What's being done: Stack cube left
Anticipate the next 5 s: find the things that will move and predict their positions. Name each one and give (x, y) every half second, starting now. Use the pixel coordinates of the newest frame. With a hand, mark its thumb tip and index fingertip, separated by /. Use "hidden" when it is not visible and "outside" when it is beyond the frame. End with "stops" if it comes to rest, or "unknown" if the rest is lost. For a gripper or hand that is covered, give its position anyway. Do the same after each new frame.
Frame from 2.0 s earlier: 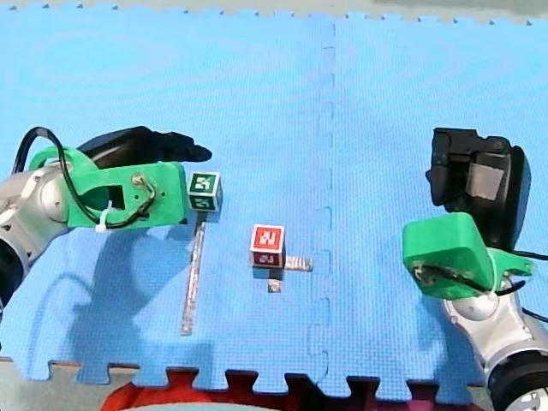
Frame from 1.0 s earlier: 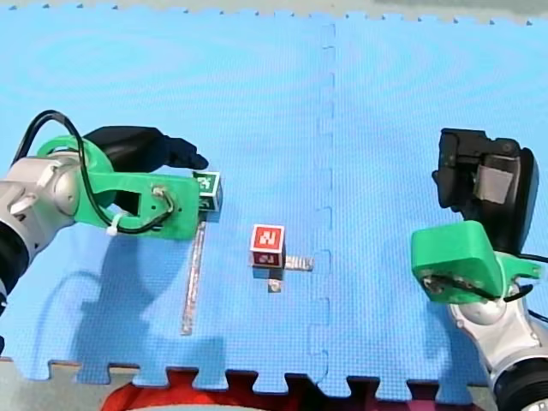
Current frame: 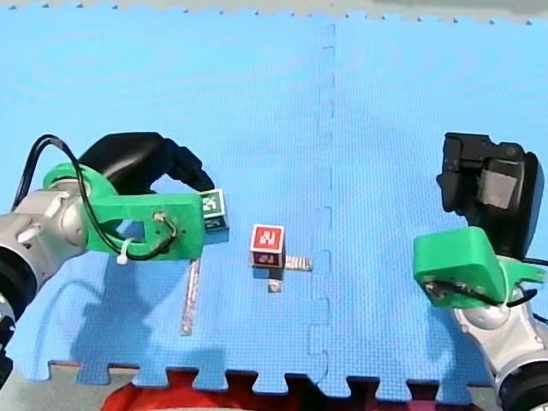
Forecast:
green marker cube: (211, 211) (209, 212) (208, 213) (213, 207) (230, 220) stops
left robot hand: (195, 227)/(211, 187) (193, 229)/(208, 189) (191, 225)/(207, 189) (196, 180)/(211, 165) (198, 166)/(211, 153) (198, 182)/(220, 137) (203, 199)/(228, 128) (207, 219)/(237, 143) (212, 234)/(243, 168) (216, 241)/(247, 186) (217, 239)/(247, 200)

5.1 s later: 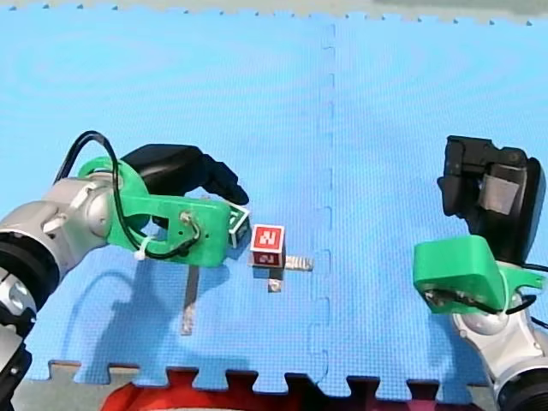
green marker cube: (231, 223) (235, 221) (226, 217) (224, 179) (227, 171) (230, 184) (249, 227) (241, 238) (222, 247) (188, 255) (179, 258)
left robot hand: (218, 239)/(247, 202) (219, 237)/(247, 206) (211, 231)/(241, 199) (214, 196)/(242, 163) (216, 188)/(245, 153) (219, 200)/(248, 167) (241, 218)/(264, 204) (247, 224)/(264, 221) (252, 224)/(271, 219) (257, 219)/(278, 210) (243, 212)/(273, 138)
right robot hand: (439, 181)/(448, 152) (441, 180)/(450, 152) (440, 182)/(450, 154) (439, 187)/(450, 159) (440, 186)/(451, 158) (439, 184)/(450, 157) (438, 187)/(449, 159) (438, 189)/(448, 160) (438, 190)/(447, 162) stops

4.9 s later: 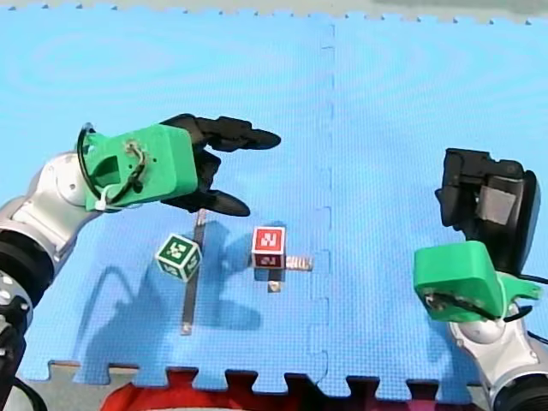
left robot hand: (248, 212)/(279, 140) (207, 209)/(233, 128) (175, 213)/(204, 143) (161, 213)/(190, 150) (165, 220)/(193, 157) (174, 238)/(200, 171) (169, 245)/(200, 174) (164, 252)/(200, 177) (153, 252)/(195, 181) (145, 252)/(192, 191) (139, 251)/(186, 193)
right robot hand: (437, 193)/(446, 164) (439, 192)/(449, 163) (442, 189)/(453, 161) (446, 188)/(457, 159) (449, 187)/(460, 159) (455, 185)/(466, 157) (455, 184)/(466, 155) (455, 183)/(466, 154) (453, 183)/(463, 154) (452, 181)/(462, 153) (449, 183)/(458, 156)

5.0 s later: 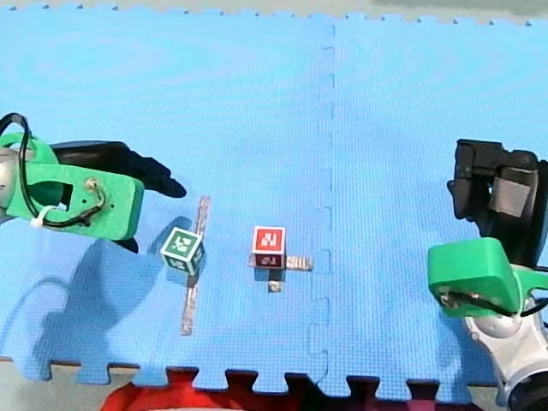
green marker cube: (182, 251) (182, 253) (184, 253) (185, 252) (182, 253) (182, 252) (184, 252) (185, 252) (187, 252) (193, 247) (192, 244)
left robot hand: (137, 251)/(185, 193) (162, 248)/(204, 187) (171, 255)/(211, 195) (177, 266)/(215, 207) (178, 271)/(218, 212) (177, 276)/(218, 218) (177, 271)/(215, 215) (178, 266)/(212, 216) (180, 261)/(209, 228) (184, 259)/(212, 228) (183, 256)/(212, 225)
right robot hand: (449, 183)/(458, 156) (448, 183)/(457, 156) (450, 182)/(459, 155) (452, 181)/(461, 153) (454, 181)/(463, 152) (455, 182)/(464, 153) (455, 180)/(464, 153) (456, 180)/(465, 152) (458, 178)/(468, 150) (462, 176)/(474, 147) (465, 176)/(476, 147)

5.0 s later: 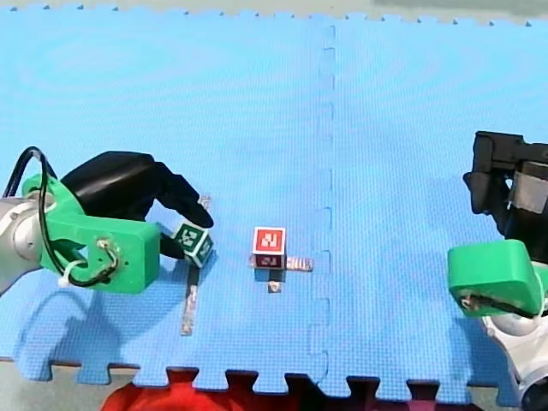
green marker cube: (192, 244) (196, 230) (219, 239) (235, 253) stops
left robot hand: (183, 256)/(212, 225) (188, 242)/(217, 212) (194, 210)/(218, 190) (206, 205)/(227, 189) (221, 211)/(241, 198) (214, 238)/(259, 163) (212, 241)/(256, 154) (211, 259)/(253, 178) (214, 271)/(250, 204) (218, 277)/(249, 222) (218, 279)/(251, 223)
right robot hand: (465, 176)/(476, 147) (464, 182)/(474, 154) (459, 186)/(469, 158) (454, 184)/(464, 157) (453, 183)/(463, 155) (455, 184)/(466, 157) stops

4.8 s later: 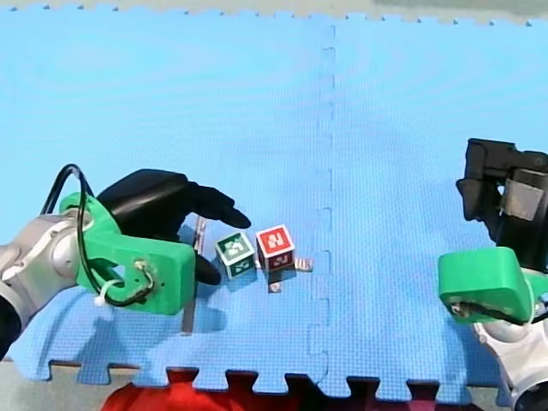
green marker cube: (235, 253) (235, 253) (235, 253) (235, 253) (235, 253) (235, 253) (235, 253) (238, 249) (238, 245) (232, 237) (225, 228)
left robot hand: (219, 281)/(250, 225) (216, 278)/(252, 221) (212, 274)/(251, 217) (210, 273)/(248, 214) (213, 281)/(249, 221) (213, 289)/(251, 231) (218, 289)/(253, 229) (224, 275)/(252, 226) (227, 267)/(250, 223) (220, 259)/(245, 215) (212, 249)/(238, 206)

